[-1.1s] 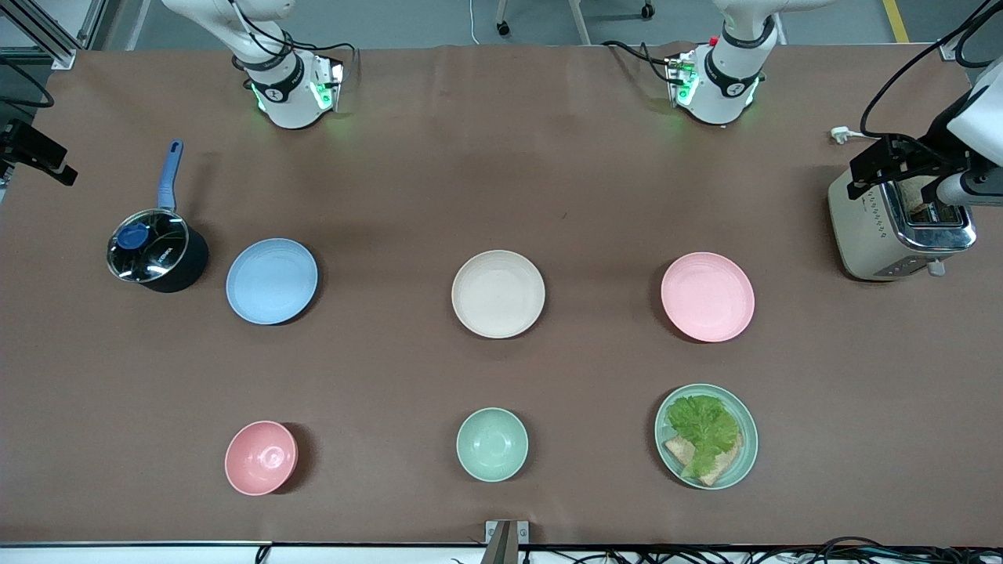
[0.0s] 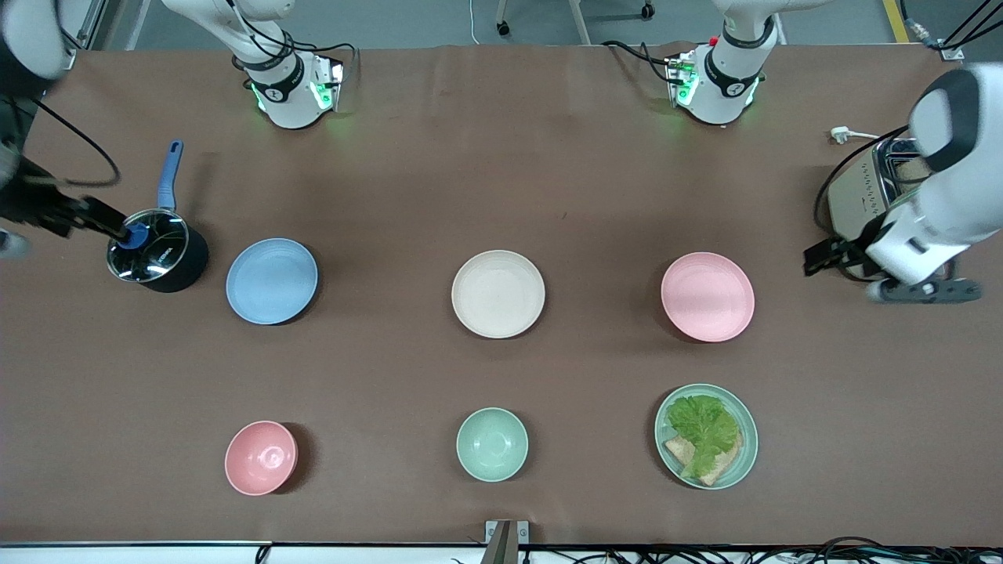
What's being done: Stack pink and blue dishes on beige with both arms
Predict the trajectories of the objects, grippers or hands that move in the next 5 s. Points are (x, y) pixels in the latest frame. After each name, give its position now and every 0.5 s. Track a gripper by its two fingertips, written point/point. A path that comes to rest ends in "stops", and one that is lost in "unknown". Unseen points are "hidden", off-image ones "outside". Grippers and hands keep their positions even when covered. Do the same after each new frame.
pink plate: (707, 296) (707, 296) (707, 296) (688, 292) (662, 286) (635, 280) (570, 278) (515, 278) (504, 280) (503, 290) (499, 292)
blue plate: (271, 280) (271, 280) (271, 280) (271, 280) (271, 280) (271, 280) (270, 282) (266, 284) (258, 284) (271, 288) (352, 288)
robot's left gripper: (806, 273)/(859, 273) (765, 297)/(803, 296) (747, 300)/(771, 299) (752, 300)/(757, 300) (749, 304)/(751, 304) (697, 281)/(699, 281) (600, 268)/(602, 268) (557, 272)/(559, 272) (546, 275)/(548, 275) (546, 285)/(548, 285) (539, 286)/(545, 285)
robot's right gripper: (73, 234)/(129, 240) (168, 271)/(212, 273) (199, 292)/(239, 293) (216, 289)/(245, 289) (223, 286)/(242, 286) (225, 284)/(239, 284) (226, 285)/(227, 285) (222, 284)/(224, 284) (206, 280)/(208, 280) (219, 288)/(221, 288) (293, 291)/(295, 291)

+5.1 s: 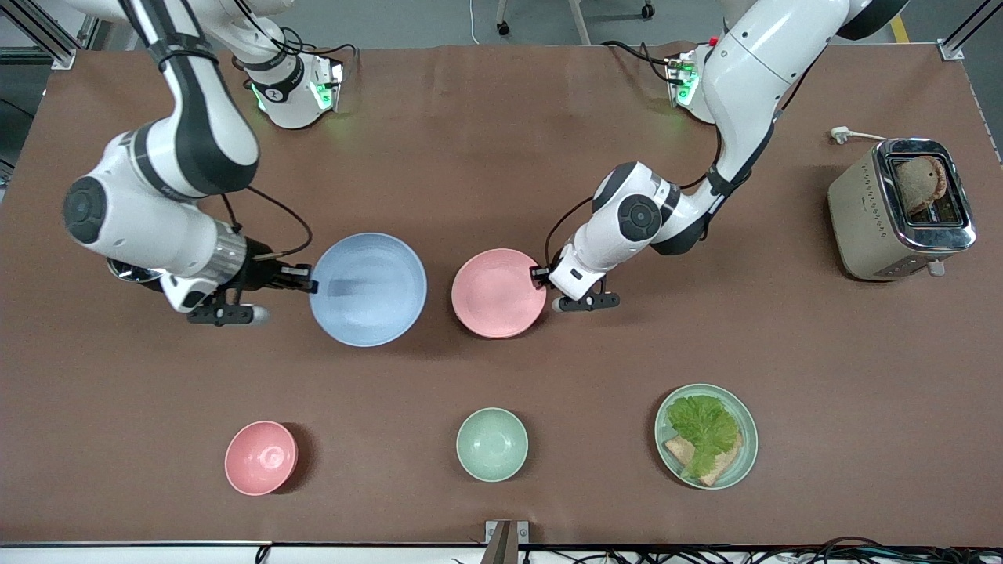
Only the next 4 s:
blue plate: (368, 288) (422, 279) (473, 273) (509, 279) (505, 285) (498, 290) stops
robot's left gripper: (536, 287)/(549, 286) (547, 287)/(587, 285) (668, 293)/(725, 288) (783, 303)/(849, 295) (815, 295)/(885, 290) (804, 293)/(873, 288) (805, 292)/(873, 287) (808, 254)/(878, 249) (823, 219)/(888, 217)
robot's right gripper: (311, 289)/(313, 289) (371, 277)/(373, 277) (422, 270)/(423, 270) (463, 273)/(464, 273) (458, 278)/(460, 278) (428, 281)/(457, 284) (245, 287)/(286, 301) (68, 197)/(119, 213) outside/(34, 186)

